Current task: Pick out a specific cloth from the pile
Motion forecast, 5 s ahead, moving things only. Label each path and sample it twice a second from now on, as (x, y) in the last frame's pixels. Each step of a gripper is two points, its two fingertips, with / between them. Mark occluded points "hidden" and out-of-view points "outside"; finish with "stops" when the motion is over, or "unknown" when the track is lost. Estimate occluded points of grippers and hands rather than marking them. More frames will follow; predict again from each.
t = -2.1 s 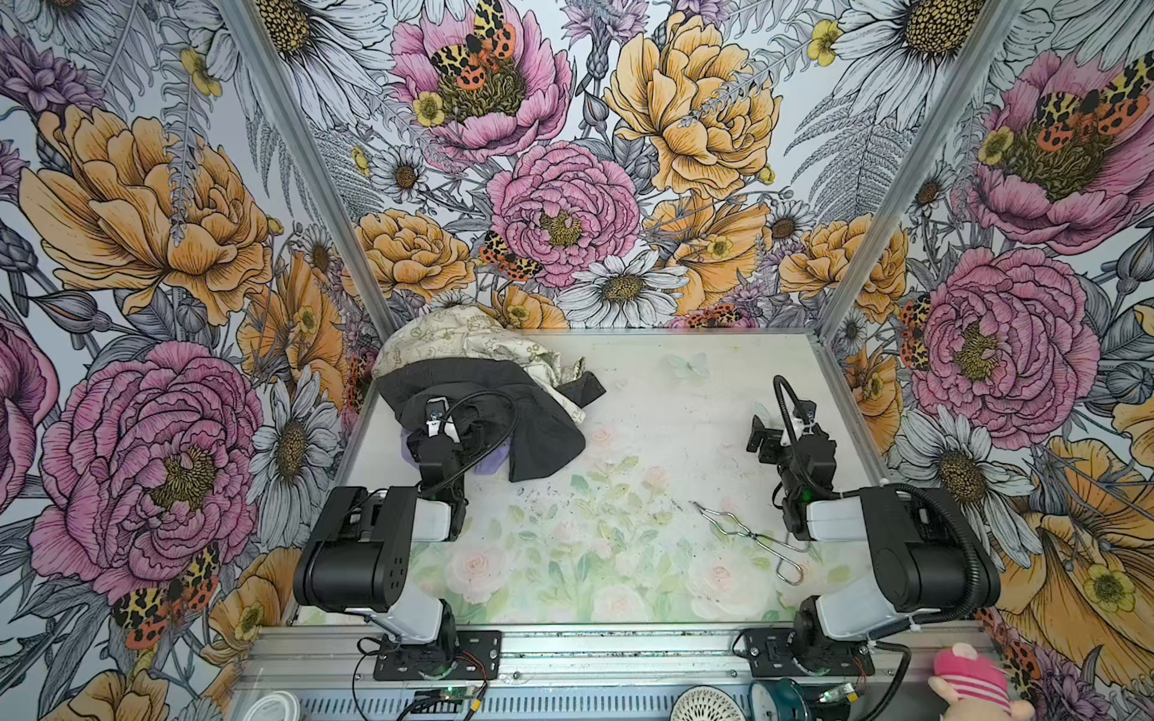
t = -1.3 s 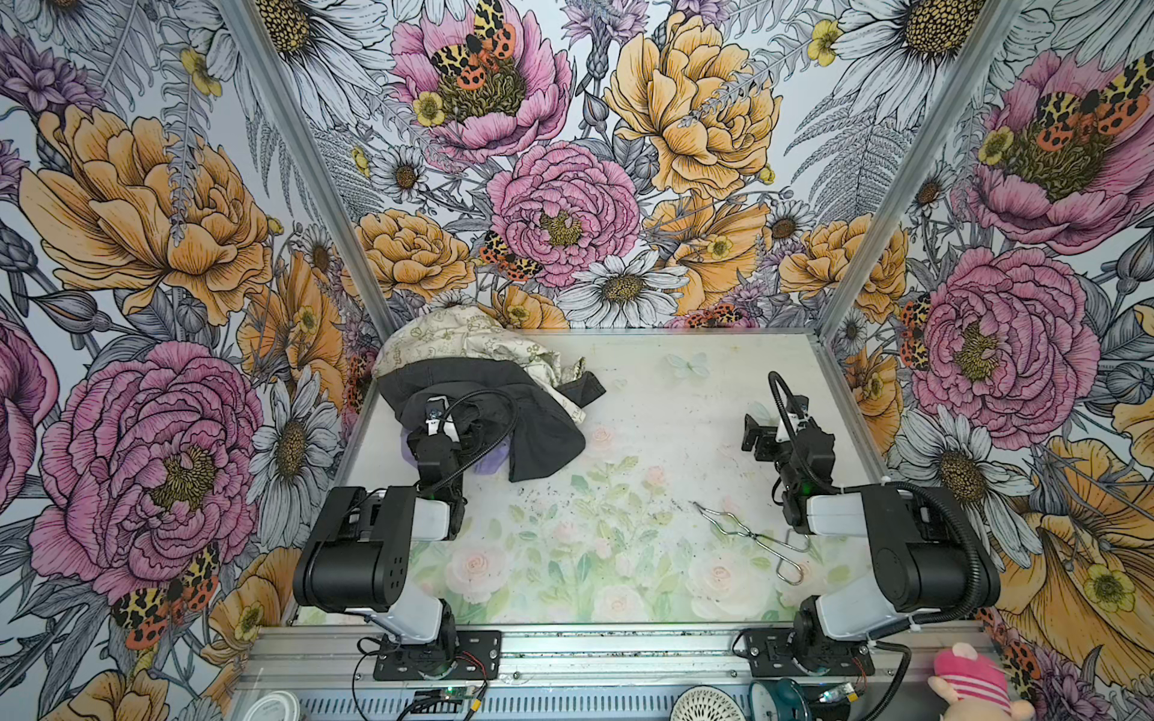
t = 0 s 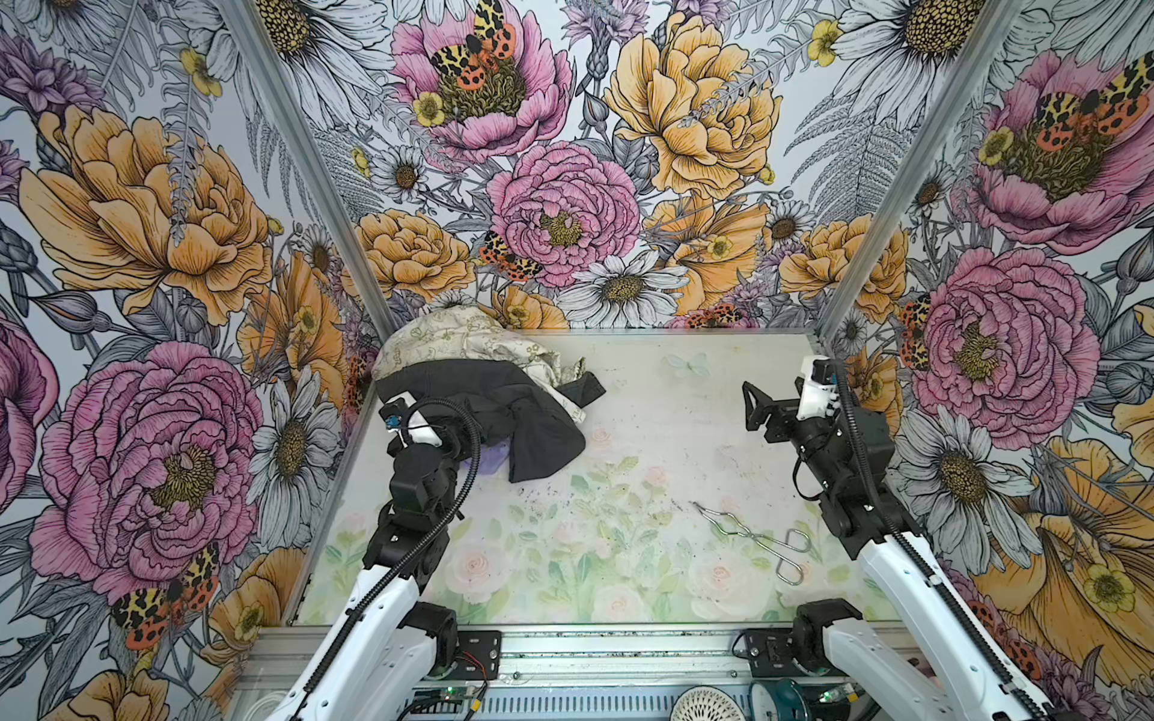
robot's left gripper: (419, 418)/(465, 399) (453, 463)/(480, 437) (476, 492)/(495, 461) (474, 488)/(494, 457) (469, 475)/(485, 448) (476, 463)/(482, 453) (475, 452)/(475, 451) (469, 444)/(470, 443) (462, 440)/(463, 439) (459, 420)/(460, 419) (455, 409)/(456, 408)
robot's right gripper: (745, 384)/(795, 380) (721, 396)/(765, 390) (719, 402)/(762, 396) (718, 410)/(760, 403) (716, 415)/(759, 409) stops

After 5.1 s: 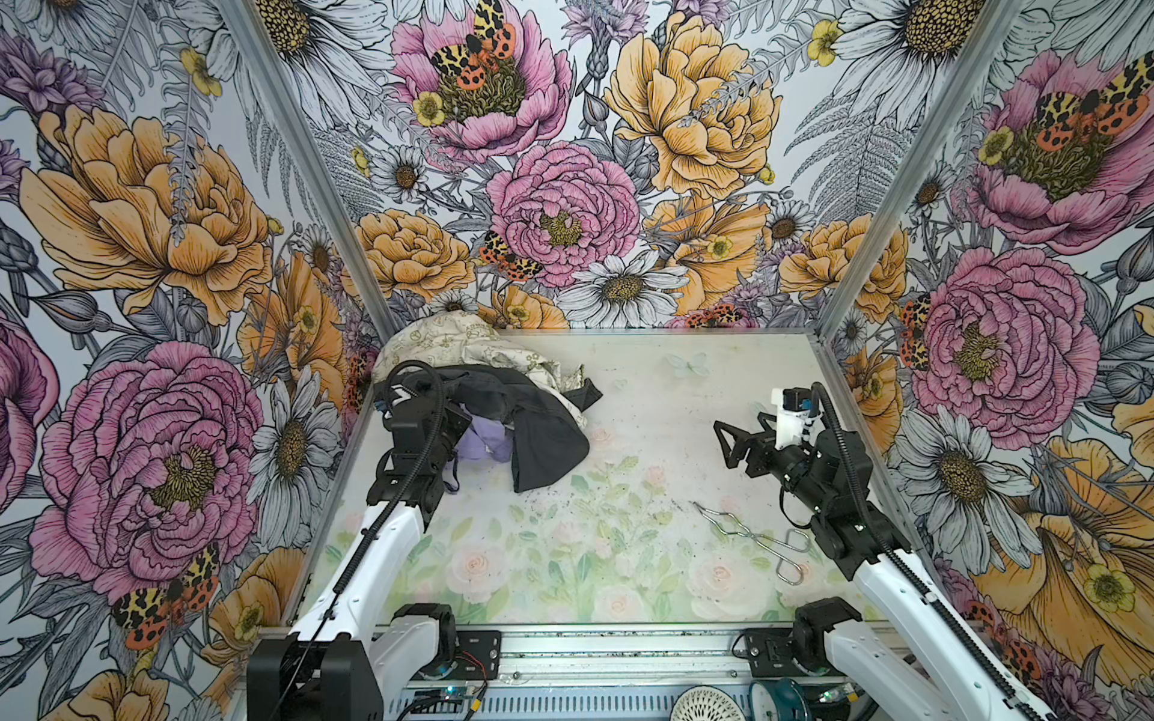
purple cloth: (460, 445) (461, 447) (462, 444) (464, 436) (469, 437) (474, 463) (474, 463) (474, 463) (474, 463) (473, 460) (480, 444)
robot's left gripper: (454, 404)/(455, 403) (452, 392)/(452, 391) (447, 378)/(447, 377) (441, 348)/(441, 347) (450, 347)/(451, 347) (476, 404)/(486, 394) (440, 387)/(469, 364) (444, 440)/(473, 416) (458, 428)/(460, 427) (460, 393)/(462, 392) (474, 347)/(476, 345)

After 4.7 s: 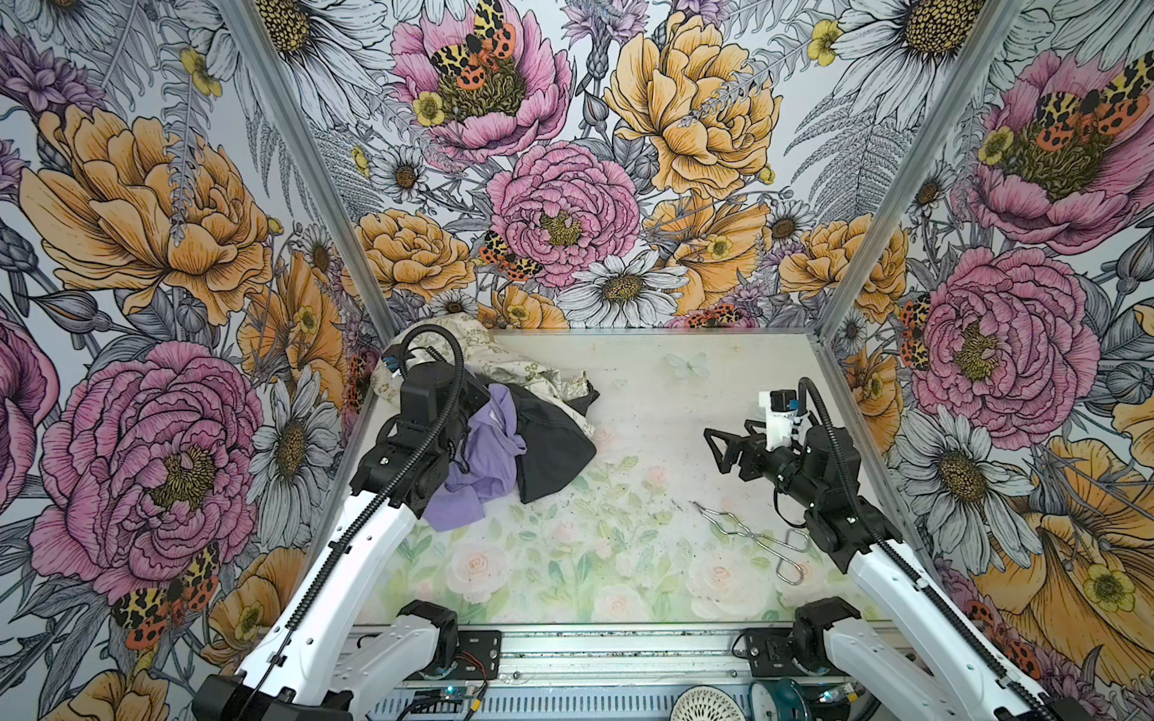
purple cloth: (472, 458) (487, 433) (524, 393) (588, 343) (646, 315) (696, 361) (716, 398) (709, 404) stops
robot's left gripper: (465, 375)/(466, 373) (484, 321)/(486, 320) (517, 284)/(519, 284) (574, 225)/(576, 224) (662, 194)/(664, 193) (719, 272)/(721, 271) (733, 380)/(735, 380) (701, 406)/(708, 405) (684, 368)/(717, 365) (607, 384)/(654, 386) (539, 419)/(587, 423)
robot's right gripper: (705, 432)/(744, 424) (703, 433)/(741, 425) (687, 427)/(723, 413) (693, 419)/(733, 406) (719, 413)/(765, 408) (758, 412)/(810, 422) (767, 419)/(817, 434) (763, 422)/(812, 438) (752, 426)/(799, 440) (716, 396)/(760, 403) (675, 390)/(711, 388)

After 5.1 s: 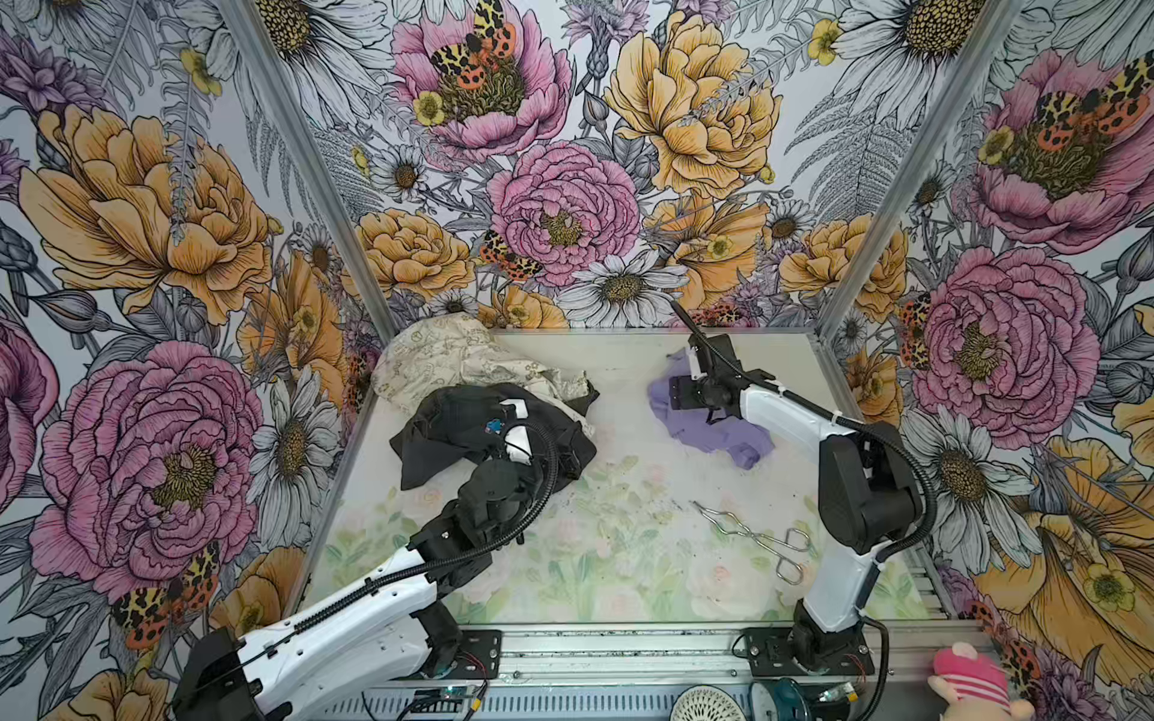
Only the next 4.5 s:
purple cloth: (709, 404) (710, 407) (754, 400) stops
robot's left gripper: (531, 422)/(579, 425) (523, 424)/(571, 426) (509, 425)/(557, 425) (492, 430)/(540, 426) (447, 439)/(495, 424) (417, 451)/(465, 429) (398, 451)/(446, 429) (418, 439)/(465, 427) (420, 419)/(466, 409) (421, 421)/(468, 412)
robot's right gripper: (671, 392)/(706, 389) (688, 408)/(706, 404) (737, 404)/(741, 403) (748, 402)/(752, 402) (742, 370)/(769, 373) (753, 355)/(795, 360) (767, 426)/(814, 435) (750, 440)/(798, 444) (753, 415)/(800, 420) (756, 415)/(803, 420)

